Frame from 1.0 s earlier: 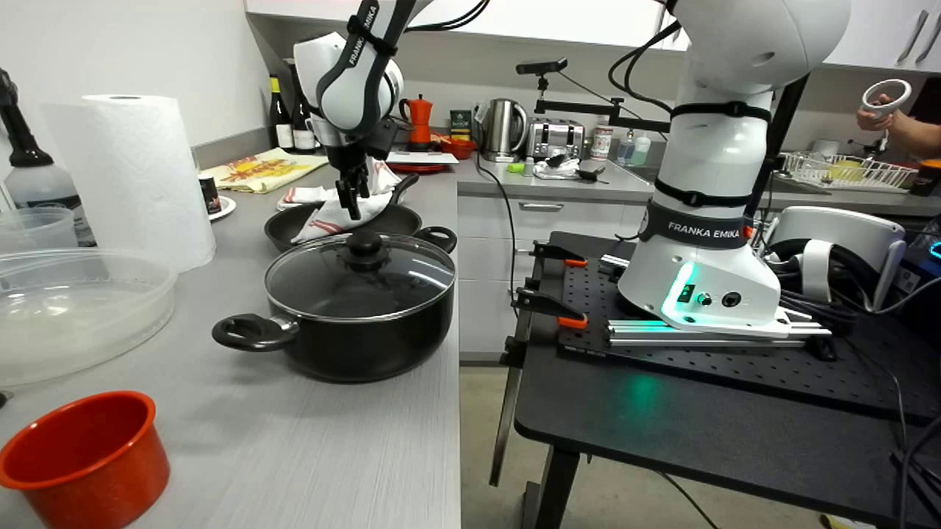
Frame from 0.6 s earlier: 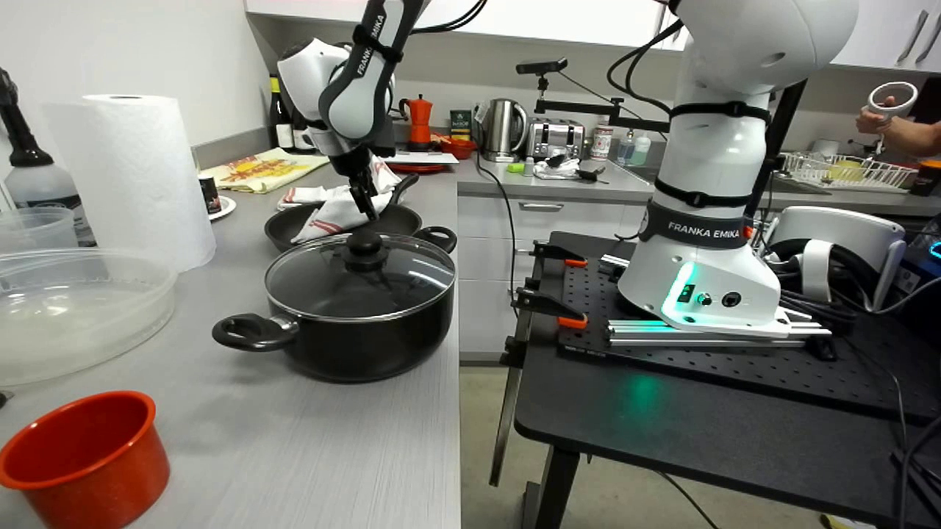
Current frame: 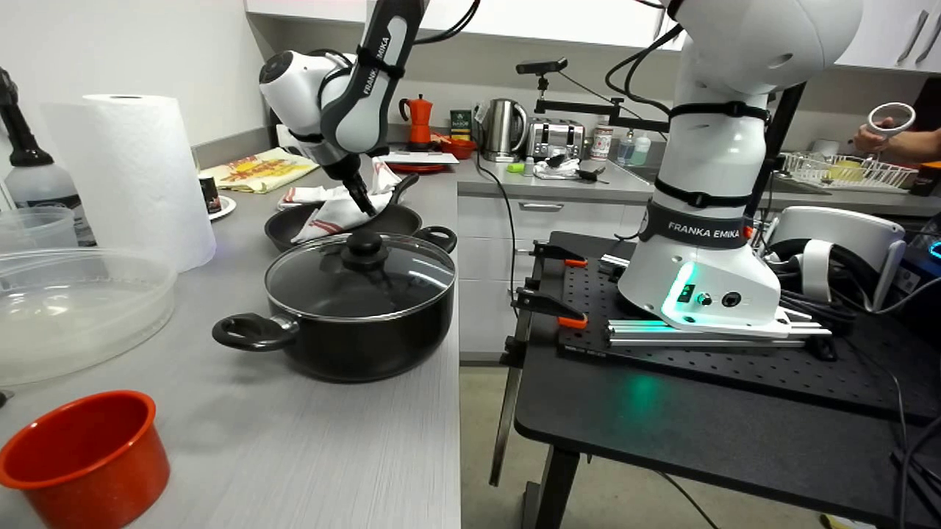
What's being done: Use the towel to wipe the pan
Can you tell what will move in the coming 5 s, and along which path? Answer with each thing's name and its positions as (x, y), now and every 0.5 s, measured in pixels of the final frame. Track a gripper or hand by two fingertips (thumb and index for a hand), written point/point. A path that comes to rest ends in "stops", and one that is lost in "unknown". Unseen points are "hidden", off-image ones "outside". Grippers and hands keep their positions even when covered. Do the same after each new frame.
white towel with red stripes: (348, 207) (348, 207) (348, 207) (348, 207) (347, 206) (348, 196) (356, 180) (365, 173) (378, 178) (388, 183) (389, 186)
white VR controller: (887, 125) (897, 121) (897, 117) (897, 116) (887, 98) (859, 78) (838, 89) (839, 104) (850, 109) (853, 106) (854, 103)
human hand: (881, 132)/(859, 134) (890, 129)/(869, 128) (890, 126)/(869, 124) (890, 124)/(869, 122) (881, 105)/(860, 104) (859, 84)/(836, 83) (843, 92)/(820, 95) (846, 107)/(826, 112) (857, 112)/(838, 118) (860, 109)/(840, 115) (861, 106)/(839, 110)
gripper: (362, 188)/(372, 213) (364, 198)/(378, 222) (362, 203)/(374, 222) (364, 212)/(367, 218) (363, 215)/(364, 216) (352, 192)/(353, 193) (367, 159)/(367, 160) (382, 156)/(381, 156) (399, 171)/(398, 171) stops

